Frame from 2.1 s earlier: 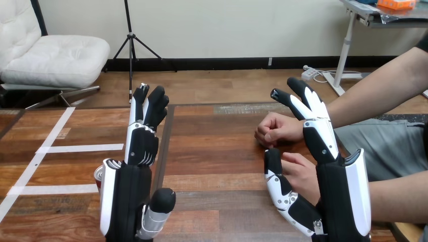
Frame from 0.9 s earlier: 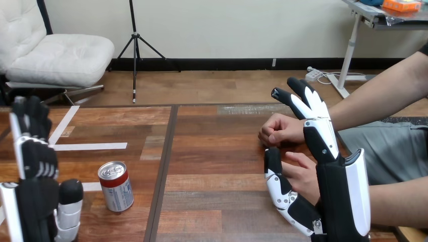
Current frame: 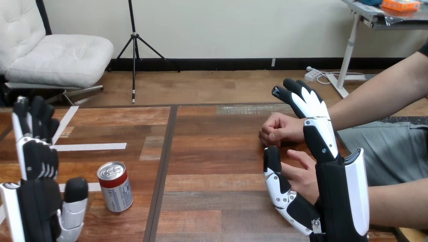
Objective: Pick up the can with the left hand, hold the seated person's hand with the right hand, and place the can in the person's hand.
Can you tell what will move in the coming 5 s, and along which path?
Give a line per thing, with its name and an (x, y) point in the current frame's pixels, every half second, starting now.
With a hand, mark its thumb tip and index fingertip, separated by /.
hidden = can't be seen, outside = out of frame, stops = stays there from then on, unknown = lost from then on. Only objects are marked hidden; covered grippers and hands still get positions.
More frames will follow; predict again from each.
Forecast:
left robot hand: (77, 181)/(21, 99) (80, 177)/(22, 104) (117, 178)/(51, 120) (135, 181)/(68, 127) (139, 180)/(72, 129) (141, 179)/(77, 136) (142, 179)/(81, 141) (145, 179)/(87, 145) (148, 178)/(92, 147) (151, 177)/(96, 144) (154, 174)/(98, 140)

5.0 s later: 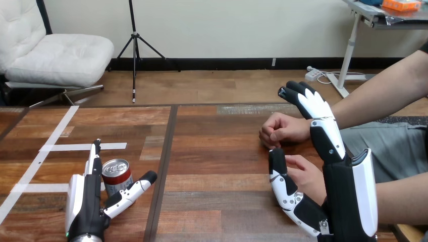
left robot hand: (154, 174)/(98, 140) (154, 174)/(98, 140) (154, 174)/(99, 140) (154, 173)/(101, 139) (145, 170)/(95, 142) (136, 168)/(90, 145) (133, 167)/(88, 146) (136, 168)/(90, 146) (139, 170)/(91, 146) (146, 172)/(99, 148) (152, 174)/(106, 148)
right robot hand: (276, 151)/(280, 92) (275, 152)/(279, 94) (275, 154)/(277, 97) (276, 154)/(279, 96) (275, 155)/(278, 96) (275, 155)/(278, 97) (274, 156)/(277, 98) (274, 157)/(276, 98) (273, 158)/(276, 99) stops

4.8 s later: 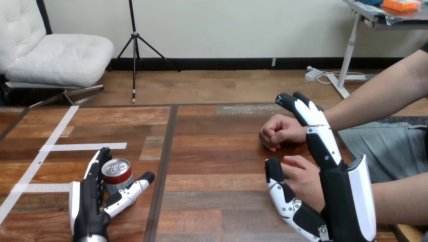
red and silver can: (120, 183) (120, 183) (120, 183) (119, 182) (116, 182) (114, 183) (113, 184) (115, 185) (120, 185) (131, 186) (139, 194)
left robot hand: (151, 174)/(106, 148) (153, 174)/(107, 148) (154, 172)/(108, 147) (150, 171)/(110, 148) (145, 172)/(112, 154) (144, 172)/(113, 157) (145, 172)/(114, 157) (147, 173)/(116, 158) (154, 173)/(126, 158) (166, 175)/(143, 159) (175, 177)/(151, 159)
right robot hand: (272, 160)/(278, 100) (272, 160)/(278, 100) (274, 161)/(279, 101) (275, 161)/(279, 102) (275, 161)/(277, 103) (274, 161)/(274, 105) (274, 161)/(275, 105) (277, 159)/(278, 104) (277, 159)/(278, 103) (276, 161)/(278, 105) (277, 168)/(279, 111)

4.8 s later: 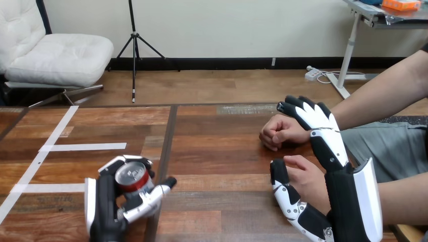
red and silver can: (138, 190) (141, 199) (144, 209) (147, 219) stops
left robot hand: (174, 180)/(150, 162) (178, 173)/(153, 154) (182, 167)/(157, 146) (186, 160)/(161, 138) (194, 158)/(168, 134) (194, 158)/(169, 135) (195, 163)/(171, 132) (199, 174)/(170, 124) (194, 177)/(157, 120) (190, 185)/(148, 122) (187, 193)/(145, 132)
right robot hand: (277, 161)/(279, 106) (277, 178)/(278, 117) (278, 194)/(278, 129) (278, 211)/(277, 140) (299, 199)/(304, 125) (296, 199)/(301, 122) (291, 203)/(295, 123) (286, 207)/(291, 123) (284, 208)/(288, 124) (283, 209)/(286, 124) (281, 210)/(284, 126)

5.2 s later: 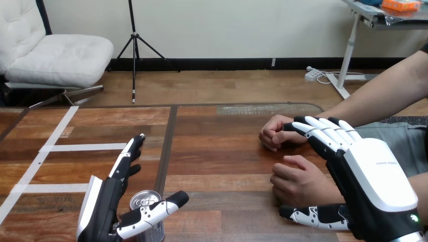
left robot hand: (186, 195)/(144, 136) (183, 194)/(146, 138) (183, 202)/(150, 151) (183, 210)/(154, 165) (184, 218)/(156, 172) (184, 223)/(154, 174) (183, 226)/(153, 179) (179, 226)/(151, 182) (174, 224)/(143, 187) (172, 223)/(137, 190) (171, 223)/(136, 190)

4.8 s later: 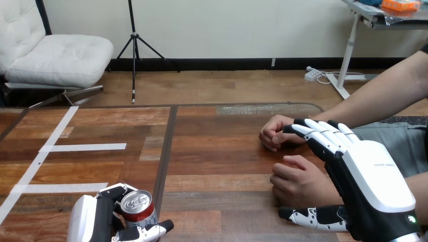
red and silver can: (142, 219) (142, 219) (141, 219) (142, 219) (145, 212) (151, 195) (156, 182) (160, 178) (162, 177) (164, 175) (166, 175)
left robot hand: (171, 223)/(136, 190) (171, 224)/(136, 190) (171, 224)/(136, 190) (172, 224)/(137, 190) (176, 219)/(143, 184) (185, 206)/(155, 170) (192, 194)/(164, 158) (196, 191)/(169, 154) (199, 191)/(172, 154) stops
right robot hand: (280, 213)/(283, 129) (280, 213)/(283, 129) (280, 213)/(283, 130) (280, 213)/(284, 129) (281, 213)/(285, 129) (280, 213)/(284, 130) (280, 213)/(283, 131) (280, 214)/(283, 131) (282, 215)/(284, 134) (302, 225)/(297, 143) (328, 230)/(319, 153)

